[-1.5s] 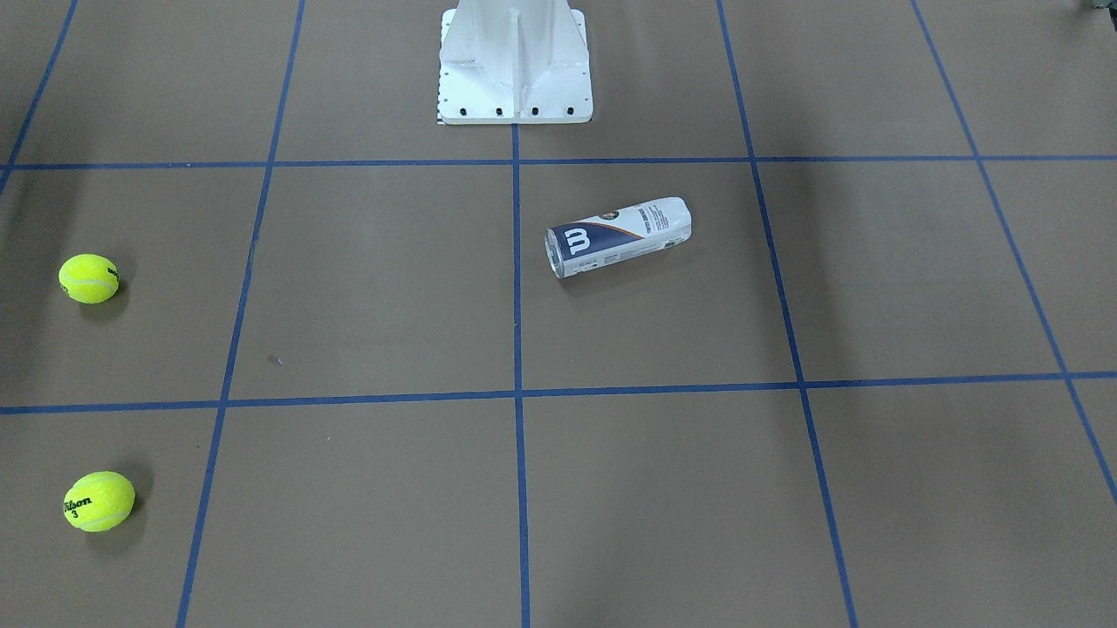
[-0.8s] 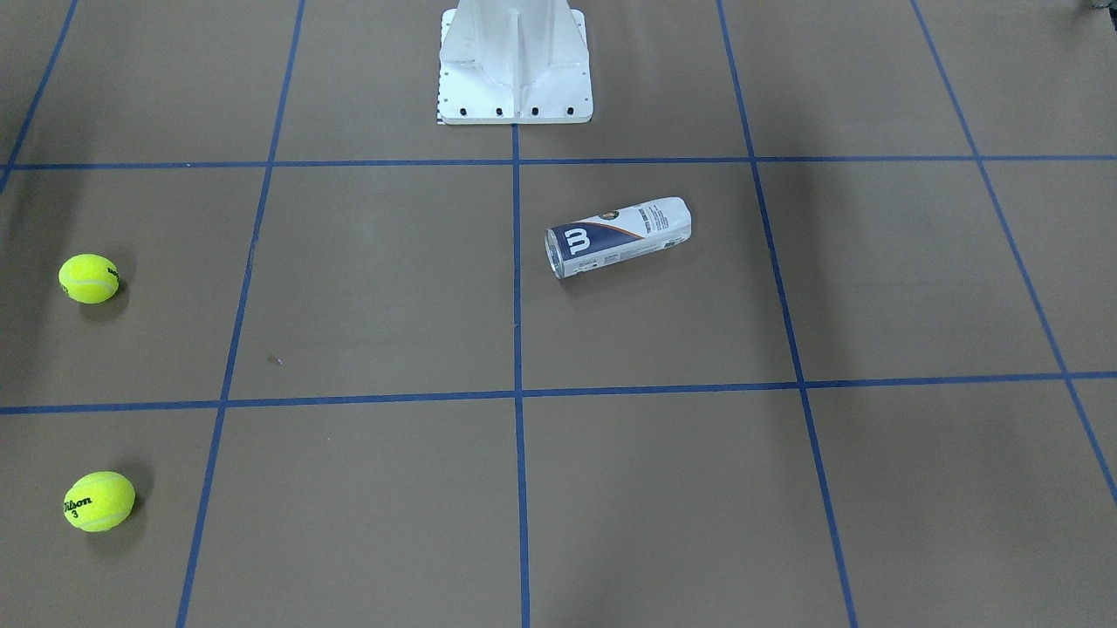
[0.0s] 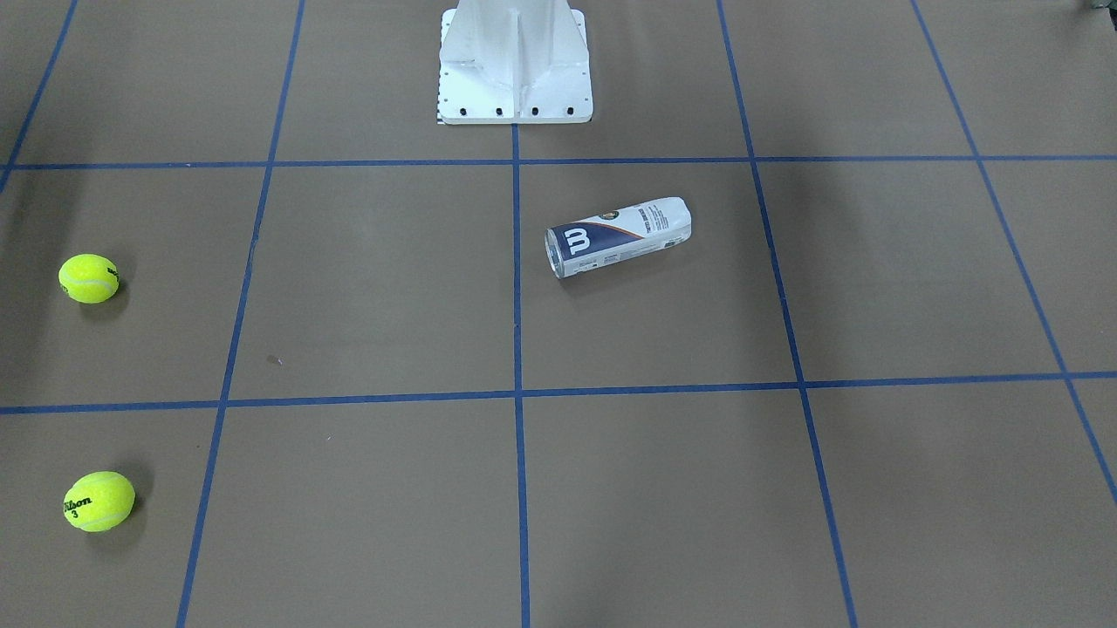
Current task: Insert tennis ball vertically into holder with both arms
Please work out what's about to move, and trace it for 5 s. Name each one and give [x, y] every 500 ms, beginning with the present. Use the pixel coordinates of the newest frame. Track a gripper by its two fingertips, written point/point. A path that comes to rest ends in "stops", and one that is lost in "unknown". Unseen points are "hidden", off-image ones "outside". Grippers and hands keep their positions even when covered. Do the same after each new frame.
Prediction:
robot's left gripper: outside outside outside outside outside/[1028, 279] [936, 316]/[868, 258] [775, 290]/[731, 227] [670, 272]/[639, 214] [622, 258]/[595, 204] [594, 253]/[573, 203] [580, 256]/[562, 207]

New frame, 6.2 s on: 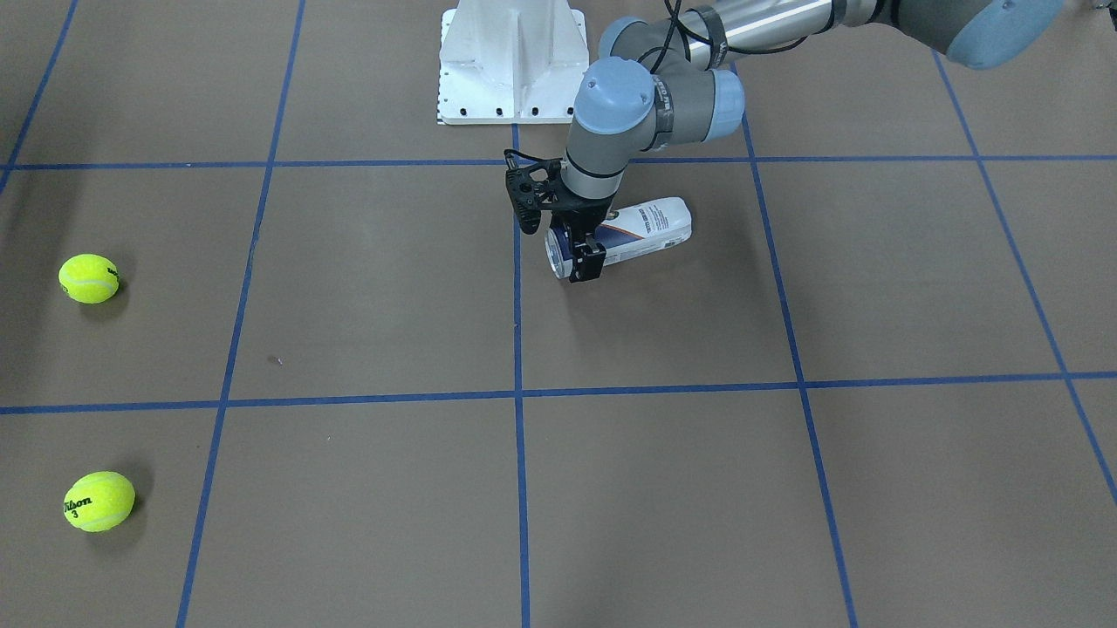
clear tennis ball can: [618, 237] [618, 237] [618, 237] [618, 236] [615, 234] [582, 220] [549, 205] [508, 190] [463, 173] [463, 200] [470, 229]
robot's left gripper: [574, 280]/[557, 233] [571, 281]/[553, 234] [570, 282]/[553, 235] [566, 282]/[549, 235] [561, 280]/[546, 240] [547, 269]/[533, 228] [504, 241]/[489, 196] [441, 185]/[426, 133] [426, 168]/[413, 112] [435, 201]/[421, 145] [460, 239]/[444, 185]

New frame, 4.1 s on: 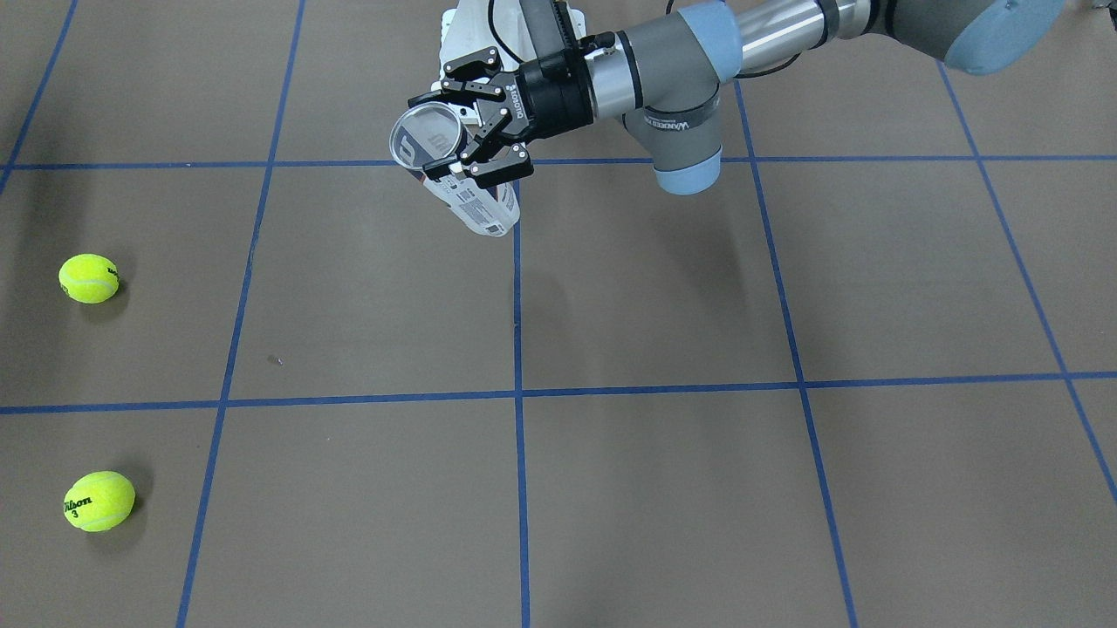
clear tennis ball can: [457, 171] [464, 204] [471, 231] [478, 241] [477, 241] [477, 241] [477, 241] [476, 240] [476, 237] stops
yellow tennis ball: [89, 279] [89, 279] [89, 279] [89, 279] [89, 279] [89, 279] [89, 279] [91, 279] [98, 276] [127, 265] [191, 241]
robot's left gripper: [425, 170]/[412, 114] [439, 207]/[424, 151] [462, 241]/[446, 187] [462, 243]/[447, 189] [461, 243]/[446, 189] [461, 243]/[446, 189] [461, 243]/[446, 189] [461, 242]/[446, 189] [458, 238]/[444, 185] [469, 235]/[455, 183] [476, 235]/[463, 183]
robot's right gripper: outside outside outside outside [72, 244]/outside [96, 266]/[27, 274] [113, 272]/[46, 278] [116, 277]/[67, 282] [128, 271]/[81, 278] [130, 267]/[84, 279] [146, 254]/[97, 268]

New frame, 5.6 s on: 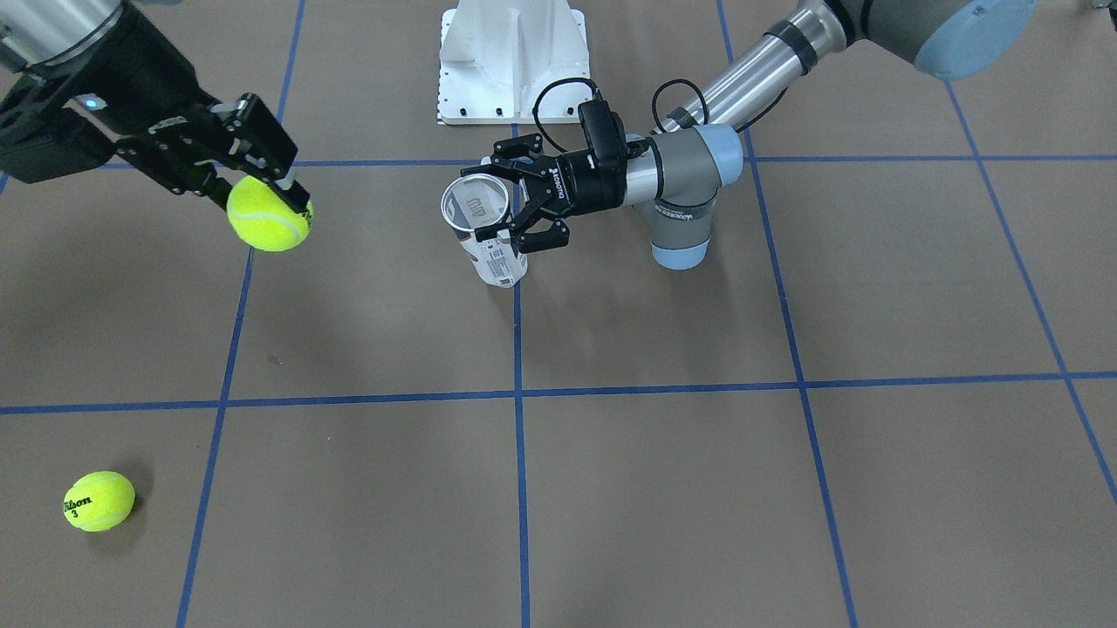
yellow tennis ball: [269, 213] [365, 196] [434, 185] [470, 186] [474, 199] [478, 212] [482, 226] [485, 242] [489, 255] stops
robot's left gripper: [473, 232]/[461, 181] [470, 230]/[458, 179] [468, 229]/[456, 178] [468, 229]/[456, 177] [469, 229]/[457, 178] [469, 230]/[457, 178] [471, 232]/[458, 175] [472, 232]/[458, 174] [470, 224]/[456, 161] [463, 203]/[451, 138] [480, 195]/[468, 128]
robot's right gripper: [296, 208]/[245, 217] [452, 180]/[400, 185] [492, 178]/[442, 180] [496, 180]/[447, 181] [501, 177]/[437, 177] [503, 172]/[434, 173] [502, 169]/[432, 171] [498, 173]/[427, 174] [494, 175]/[424, 176] [486, 180]/[414, 181] [411, 201]/[335, 204]

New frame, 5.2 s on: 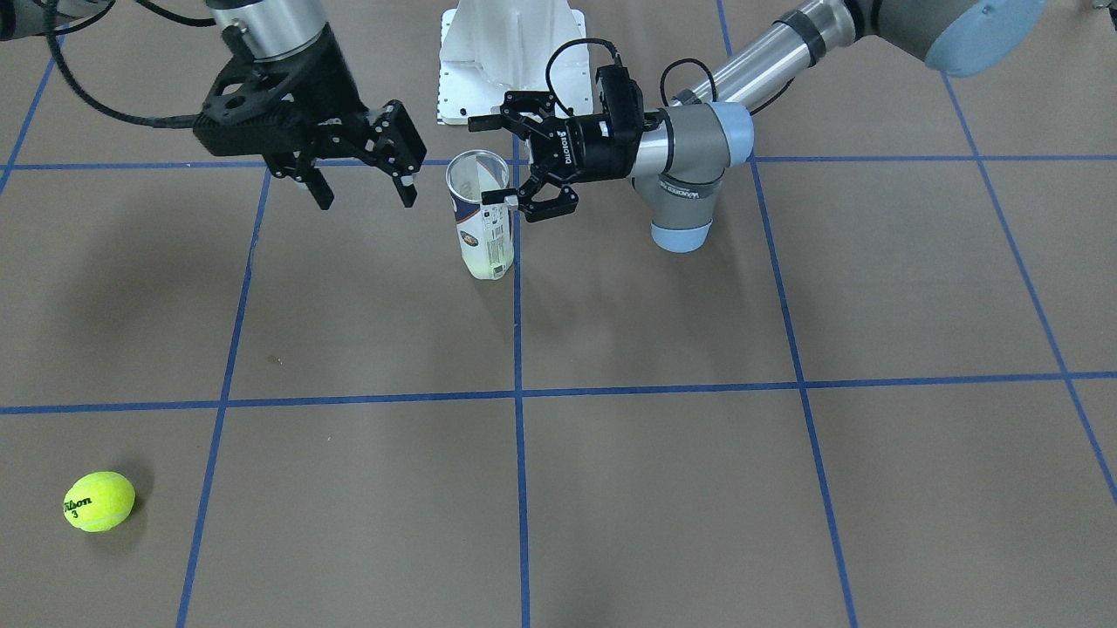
yellow tennis ball: [100, 501] [100, 501] [100, 501] [100, 501] [100, 501] [99, 501] [95, 502] [86, 497] [191, 376] [294, 258] [355, 214]
robot's left gripper: [502, 200]/[488, 132] [549, 237]/[532, 169] [588, 259]/[569, 191] [594, 257]/[575, 190] [599, 252]/[580, 185] [600, 252]/[580, 185] [600, 252]/[580, 185] [602, 254]/[583, 187] [608, 261]/[590, 196] stops
robot's right gripper: [362, 219]/[283, 223] [184, 313]/[93, 319] [79, 422]/outside [55, 495]/outside [87, 505]/[6, 517] [127, 495]/[50, 507] [133, 496]/[69, 505] [122, 489]/[65, 498] [149, 390]/[88, 397] [329, 255]/[278, 257] [437, 166]/[388, 167]

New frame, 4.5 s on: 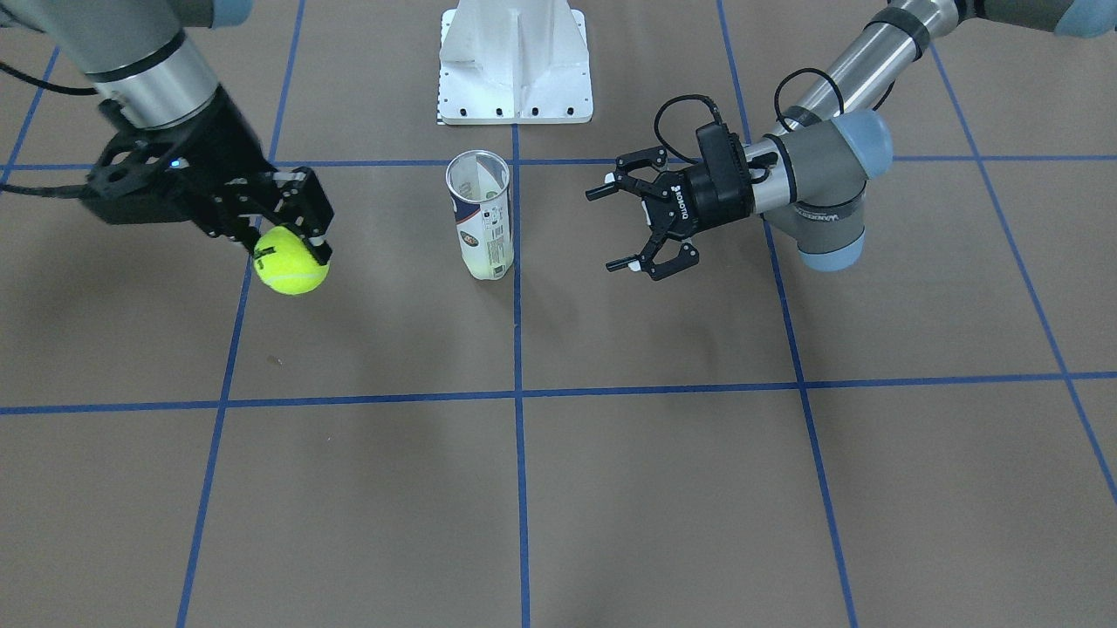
yellow tennis ball: [291, 260] [353, 216] [414, 171] [464, 144] [472, 181] [479, 218] [483, 232] stops
robot's left gripper: [605, 265]/[586, 200] [601, 264]/[583, 199] [601, 264]/[583, 199] [602, 264]/[583, 199] [601, 264]/[583, 198] [601, 263]/[583, 198] [609, 268]/[590, 202] [684, 303]/[656, 235] [864, 343]/[818, 273] [1036, 390]/[975, 333] outside/[1065, 340]
robot's right gripper: [323, 259]/[270, 260] [434, 170]/[385, 170] [477, 134]/[428, 134] [494, 143]/[444, 143] [500, 149]/[443, 148] [506, 142]/[436, 141] [472, 157]/[397, 157] [299, 248]/[211, 246] [72, 335]/outside outside outside

